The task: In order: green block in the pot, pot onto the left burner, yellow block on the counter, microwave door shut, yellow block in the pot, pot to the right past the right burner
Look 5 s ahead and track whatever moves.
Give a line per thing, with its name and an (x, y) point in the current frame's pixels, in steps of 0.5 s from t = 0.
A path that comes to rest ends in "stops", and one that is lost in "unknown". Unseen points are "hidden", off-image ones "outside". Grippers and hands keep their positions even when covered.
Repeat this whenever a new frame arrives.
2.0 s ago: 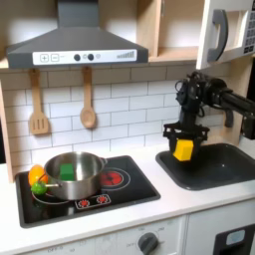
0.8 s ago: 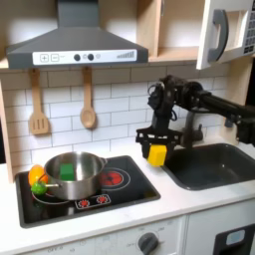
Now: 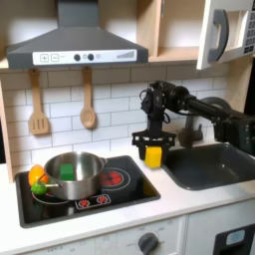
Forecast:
yellow block: (153, 157) (153, 161) (157, 163) stops
white microwave door: (227, 29) (227, 29) (227, 29) (231, 30) (235, 31) (237, 31) (237, 31) (237, 31) (237, 31) (237, 31) (235, 31)
gripper: (152, 156) (152, 158) (162, 151) (173, 147) (185, 155) (176, 163) (180, 165) (187, 161) (203, 157) (215, 154) (222, 152)

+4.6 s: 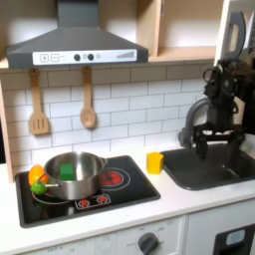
white microwave door: (237, 31) (235, 31) (232, 30) (229, 30) (223, 29) (216, 28) (211, 27) (207, 26) stops
gripper: (218, 153) (221, 150) (215, 145) (204, 140) (191, 135) (181, 128) (174, 125) (183, 129) (188, 134) (185, 146) (167, 149)

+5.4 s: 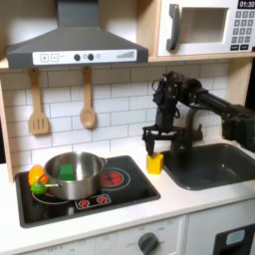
yellow block: (155, 163) (155, 163) (155, 163) (154, 163) (154, 158) (150, 148) (134, 146) (111, 148) (95, 153) (83, 159) (83, 167)
gripper: (161, 152) (157, 155) (155, 161) (153, 165) (153, 159) (147, 146) (133, 147) (108, 148) (86, 157) (80, 160) (80, 163)

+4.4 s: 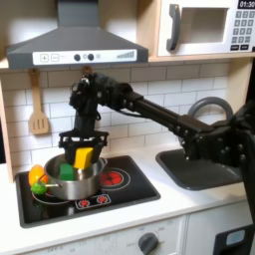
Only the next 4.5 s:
yellow block: (83, 158) (83, 165) (83, 173) (84, 179) (92, 178) (105, 176) (122, 174) (140, 172) (146, 171) (149, 171)
steel pot: (74, 176) (74, 176) (74, 176) (75, 176) (83, 175) (96, 172) (114, 170) (132, 169) (138, 168) (141, 168)
green block: (67, 173) (66, 173) (66, 173) (65, 173) (74, 172) (86, 169) (104, 167) (123, 165) (129, 165) (131, 165)
gripper: (81, 158) (80, 163) (81, 169) (85, 170) (94, 169) (108, 166) (124, 165) (144, 163) (149, 162) (151, 157)

